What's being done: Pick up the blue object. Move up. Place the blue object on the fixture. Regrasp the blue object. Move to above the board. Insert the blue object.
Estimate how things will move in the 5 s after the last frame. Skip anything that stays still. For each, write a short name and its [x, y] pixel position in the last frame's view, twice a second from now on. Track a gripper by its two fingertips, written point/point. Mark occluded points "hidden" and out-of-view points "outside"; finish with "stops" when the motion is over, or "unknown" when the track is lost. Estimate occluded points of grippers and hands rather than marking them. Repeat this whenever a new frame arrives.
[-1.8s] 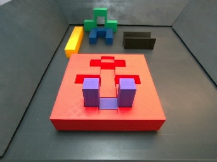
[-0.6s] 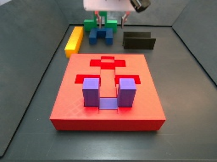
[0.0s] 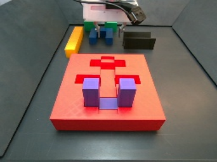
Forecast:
blue U-shaped block: [101, 36] [101, 36] [100, 36] [101, 36] [102, 34] [101, 33] [100, 27] [101, 22] [106, 19] [115, 17] [124, 17]
gripper: [119, 36]/[100, 36] [118, 40]/[99, 40] [118, 40]/[99, 40] [113, 40]/[105, 40] [114, 39]/[106, 39] [113, 38]/[105, 38] [113, 30]/[104, 29] [113, 28]/[104, 28] [119, 21]/[110, 21] [130, 12]/[121, 13] [141, 13]/[130, 14]

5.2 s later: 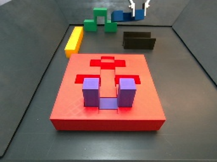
blue U-shaped block: [127, 16] [131, 17] [135, 23] [138, 30] [141, 35] stops
gripper: [144, 15]/[133, 16] [148, 16]/[137, 15] [149, 23]/[139, 23] [154, 28]/[144, 29] [161, 33]/[143, 33] [165, 30]/[143, 30] [168, 33]/[145, 31] [172, 38]/[148, 37] [170, 35]/[147, 34] [165, 29]/[142, 28] [159, 26]/[138, 26]

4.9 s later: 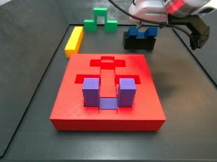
blue U-shaped block: [141, 35] [141, 35] [141, 35] [141, 35] [141, 35] [141, 35] [144, 33] [145, 32] [144, 32] [145, 33] [152, 3]
gripper: [160, 26]/[138, 26] [159, 29]/[137, 29] [162, 34]/[141, 37] [168, 34]/[147, 39] [169, 30]/[147, 33] [165, 31]/[144, 31] [161, 31]/[148, 31] [160, 30]/[151, 30] [160, 30]/[151, 30] [160, 30]/[151, 30] outside

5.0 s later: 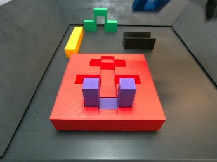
blue U-shaped block: [152, 3] hidden hidden hidden [95, 1] [101, 4] [118, 19] [116, 38] [111, 47] [106, 48] [107, 51]
gripper: outside outside outside outside outside outside [143, 3]/[126, 3] [138, 27]/[123, 28] [132, 36]/[118, 36] [126, 37]/[112, 38] [128, 39]/[114, 40]

